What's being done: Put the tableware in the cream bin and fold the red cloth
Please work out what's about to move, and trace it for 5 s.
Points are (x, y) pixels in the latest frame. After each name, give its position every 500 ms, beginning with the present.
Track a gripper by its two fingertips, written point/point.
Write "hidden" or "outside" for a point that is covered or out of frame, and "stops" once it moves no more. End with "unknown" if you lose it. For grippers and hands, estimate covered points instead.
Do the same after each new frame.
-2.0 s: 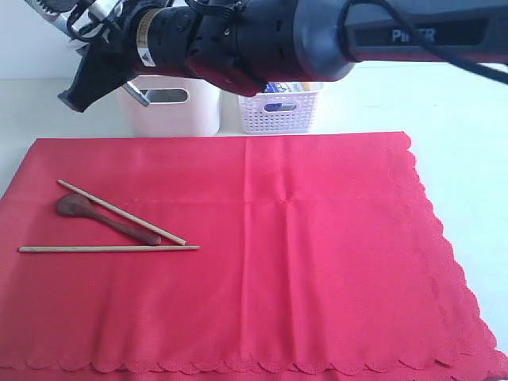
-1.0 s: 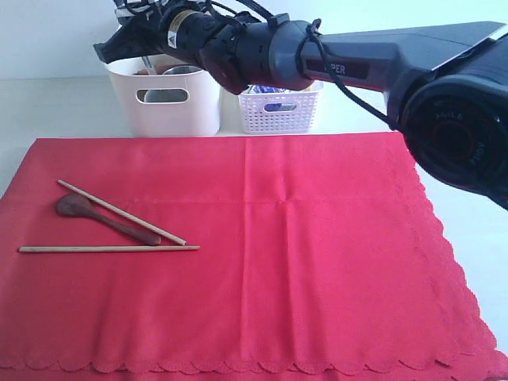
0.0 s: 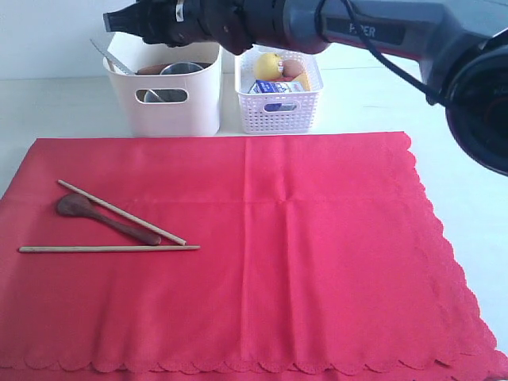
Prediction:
dark wooden spoon: (105, 218) (105, 218) (105, 218) (105, 218) (104, 219) (104, 220) (99, 217) (87, 209) (59, 61) (90, 68) (122, 74)
right gripper: (105, 22)/(109, 17) (79, 48)/(84, 43) (73, 126)/(102, 116) (75, 221)/(107, 211) (78, 247)/(104, 234) (82, 256)/(100, 240) (80, 256)/(92, 241) (68, 244)/(76, 237) (38, 104)/(44, 102) (54, 87)/(59, 83) (69, 70)/(74, 65)

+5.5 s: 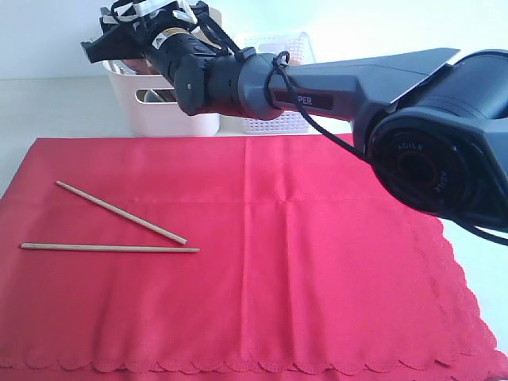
light wooden chopstick: (121, 212) (121, 212) (121, 212) (121, 212) (121, 212) (121, 212) (120, 212) (116, 218) (112, 227) (90, 193) (78, 120)
light wooden chopstick: (110, 248) (110, 248) (110, 248) (110, 248) (110, 248) (110, 248) (110, 247) (116, 243) (125, 238) (105, 203) (91, 132)
right gripper: (85, 53)/(89, 47) (75, 52)/(95, 24) (66, 58)/(87, 39) (78, 103)/(103, 97) (90, 220)/(116, 206) (93, 254)/(120, 242) (95, 265)/(122, 257) (95, 264)/(114, 256) (95, 264)/(105, 254) (78, 234)/(86, 227) (65, 171)/(72, 165)

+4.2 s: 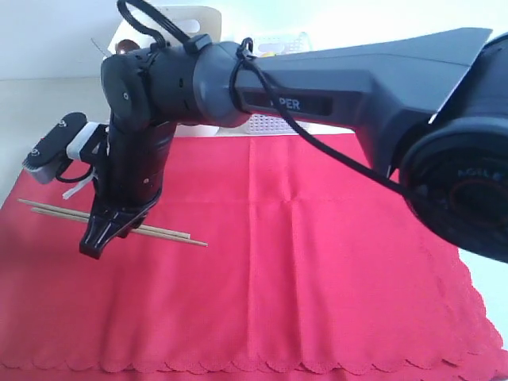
light wooden chopstick: (104, 218) (84, 169) (74, 88) (89, 18) (127, 3) (144, 17) (152, 34) (147, 47) (131, 59) (118, 68) (118, 68)
light wooden chopstick: (119, 227) (98, 179) (87, 100) (99, 28) (131, 7) (148, 22) (154, 40) (148, 52) (133, 62) (121, 71) (121, 71)
right gripper: (88, 253)/(97, 244) (72, 214)/(80, 207) (60, 142)/(66, 138) (58, 55)/(64, 58) (74, 13)/(79, 16) (89, 19)/(94, 25) (98, 28)/(103, 36) (95, 24)/(100, 30) (85, 18)/(88, 14) (86, 13)/(87, 2) (130, 15)/(127, 2)

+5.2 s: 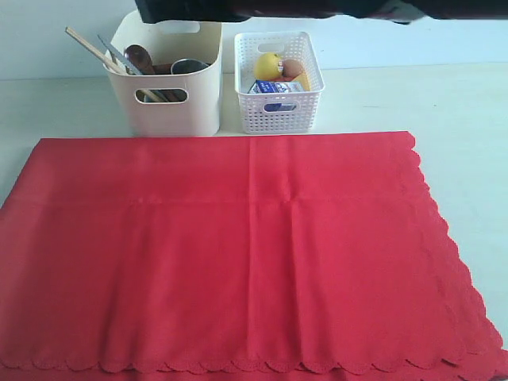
red scalloped cloth: (238, 256) (238, 256) (238, 256) (238, 256) (238, 256) (238, 256) (238, 256) (238, 256) (235, 256) (208, 256) (203, 252)
right gripper: (144, 16)/(140, 2) (258, 86)/(255, 47) (355, 177)/(356, 108) (355, 170)/(355, 129) (356, 164)/(353, 149) (356, 185)/(354, 177) (351, 192)/(350, 185) (351, 193)/(349, 185) (349, 197)/(347, 189) (298, 238)/(294, 230) (291, 237)/(287, 229)
left gripper: outside outside outside outside outside (45, 167)/(25, 190) (65, 201)/(49, 213) (55, 203)/(42, 214) (54, 199)/(53, 208) (31, 192)/(30, 200) (47, 171)/(45, 180)

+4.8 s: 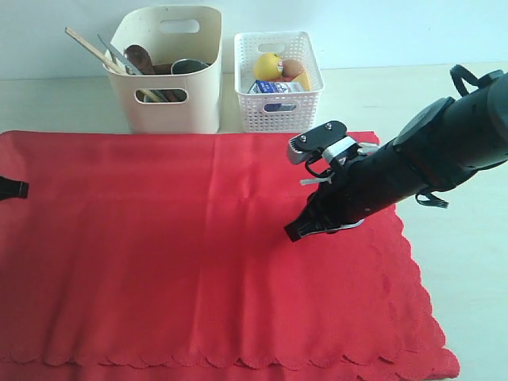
red scalloped cloth: (202, 256) (205, 246) (256, 248) (280, 239) (307, 239) (335, 253) stops
right gripper: (291, 237)/(287, 229) (291, 237)/(287, 229) (291, 237)/(287, 229) (347, 195)/(343, 186) (404, 142)/(400, 133) (437, 95)/(435, 86) (437, 88)/(434, 76) (364, 131)/(362, 120) (299, 214)/(295, 204) (383, 192)/(378, 182) (323, 186)/(318, 176)
left gripper: (28, 187)/(26, 194) (85, 141)/(82, 152) (272, 163)/(264, 175) (335, 153)/(327, 165) (403, 151)/(394, 163) (458, 164)/(448, 178) (422, 130)/(410, 152) (270, 117)/(261, 127) (232, 169)/(226, 178) (242, 163)/(235, 173) (277, 217)/(270, 227)

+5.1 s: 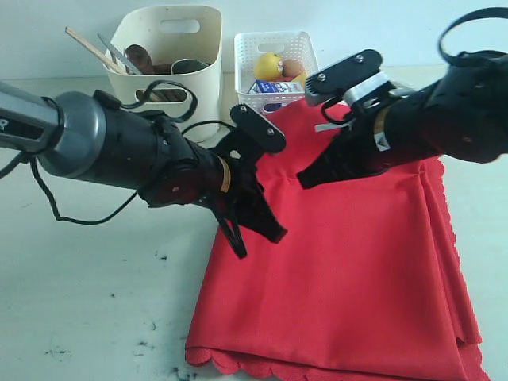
red scalloped cloth: (336, 250) (337, 254) (339, 259) (340, 264) (340, 264) (340, 264) (338, 264) (335, 265) (336, 265) (338, 265) (367, 261)
right gripper: (303, 186)/(298, 176) (305, 192)/(300, 183) (331, 163)/(327, 155) (349, 138)/(347, 130) (337, 128)/(334, 119) (321, 171)/(317, 162) (314, 195)/(311, 187) (308, 197)/(304, 188) (288, 196)/(284, 187) (282, 217)/(277, 207) (310, 234)/(305, 225)
left gripper: (286, 231)/(278, 240) (290, 256)/(282, 266) (278, 241)/(269, 250) (265, 225)/(256, 234) (248, 202)/(241, 211) (267, 181)/(260, 190) (281, 201)/(273, 210) (219, 154)/(211, 150) (152, 83)/(140, 50) (84, 59)/(78, 8) (57, 64)/(56, 6)

